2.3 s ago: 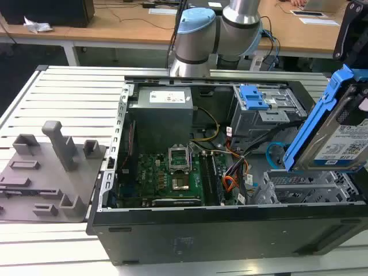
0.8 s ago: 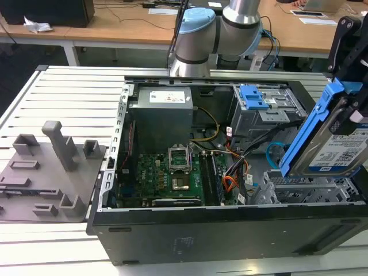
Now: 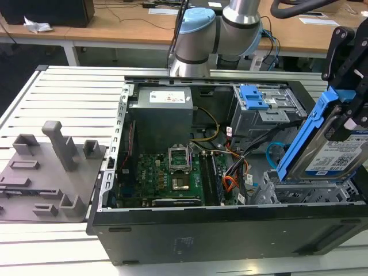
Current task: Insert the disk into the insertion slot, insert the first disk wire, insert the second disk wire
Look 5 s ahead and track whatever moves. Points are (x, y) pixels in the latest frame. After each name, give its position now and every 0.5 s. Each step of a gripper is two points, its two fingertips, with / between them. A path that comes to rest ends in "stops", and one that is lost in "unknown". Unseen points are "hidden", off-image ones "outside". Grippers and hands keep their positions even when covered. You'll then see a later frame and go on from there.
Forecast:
hard disk in blue caddy: (335, 138) (333, 139) (331, 139) (327, 137) (324, 134) (322, 134) (320, 137) (319, 138) (319, 137) (318, 140) (317, 142)
gripper: (324, 119)/(335, 134) (322, 122)/(333, 137) (317, 115)/(327, 130) (314, 110)/(323, 124) (312, 113)/(321, 127) (310, 117)/(319, 131) (307, 122)/(316, 136) (307, 123)/(315, 137) (309, 121)/(317, 134) (311, 123)/(320, 137) (313, 125)/(322, 139)

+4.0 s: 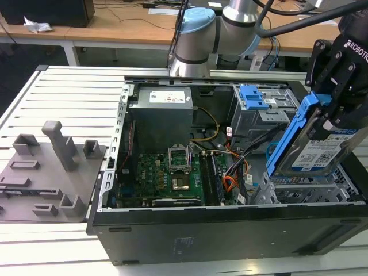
hard disk in blue caddy: (319, 137) (318, 140) (317, 142) (316, 145) (315, 147) (312, 151) (309, 156) (306, 160) (305, 161) (302, 168) (299, 178)
gripper: (309, 121)/(317, 134) (311, 123)/(320, 137) (313, 125)/(322, 139) (311, 127)/(320, 141) (308, 132)/(316, 146) (304, 137)/(312, 151) (301, 142)/(309, 155) (298, 147)/(306, 160) (297, 148)/(305, 162) (296, 146)/(306, 164) (298, 150)/(303, 160)

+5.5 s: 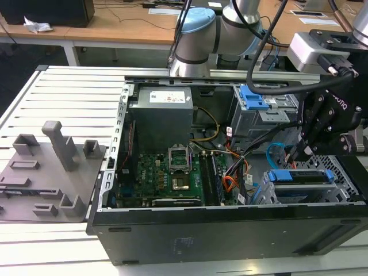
gripper: (300, 155)/(301, 155) (300, 155)/(301, 155) (304, 155)/(304, 155) (303, 157)/(303, 157) (301, 160)/(301, 160) (298, 164)/(298, 164) (296, 166)/(297, 167) (296, 166)/(297, 167) (296, 166)/(297, 167) (306, 166)/(306, 166) (308, 164)/(308, 164)

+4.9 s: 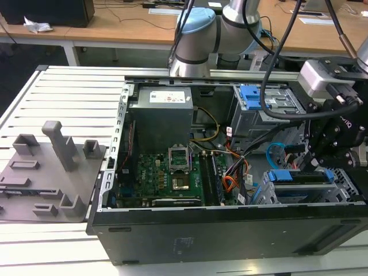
gripper: (307, 165)/(308, 165) (311, 160)/(311, 161) (311, 160)/(311, 161) (309, 156)/(313, 164) (307, 151)/(316, 167) (303, 144)/(311, 159) (297, 135)/(305, 148) (296, 134)/(304, 148) (296, 135)/(303, 148) (295, 139)/(302, 152) (294, 141)/(301, 154)

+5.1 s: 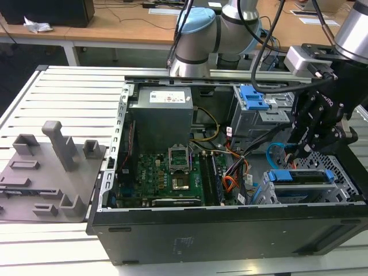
orange disk wire with black connector: (292, 156) (291, 156) (291, 156) (291, 156) (292, 158) (293, 159) (294, 160) (295, 162) (296, 164) stops
gripper: (294, 141)/(301, 154) (297, 146)/(298, 149) (297, 146)/(298, 149) (297, 146)/(299, 149) (299, 148)/(301, 152) (300, 150)/(302, 154) (302, 154)/(304, 158) (304, 158)/(306, 161) (305, 160)/(307, 163) stops

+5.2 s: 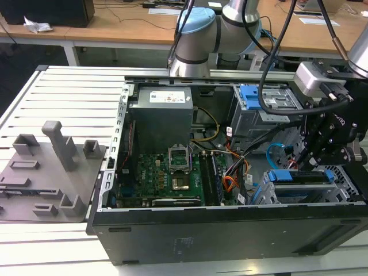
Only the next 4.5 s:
gripper: (304, 161)/(306, 165) (306, 162)/(308, 166) (308, 163)/(310, 167) (311, 163)/(313, 167) (313, 165)/(315, 169) (313, 166)/(315, 170) (313, 167)/(316, 171) (312, 165)/(317, 173) (321, 155)/(326, 162) (321, 154)/(326, 162)

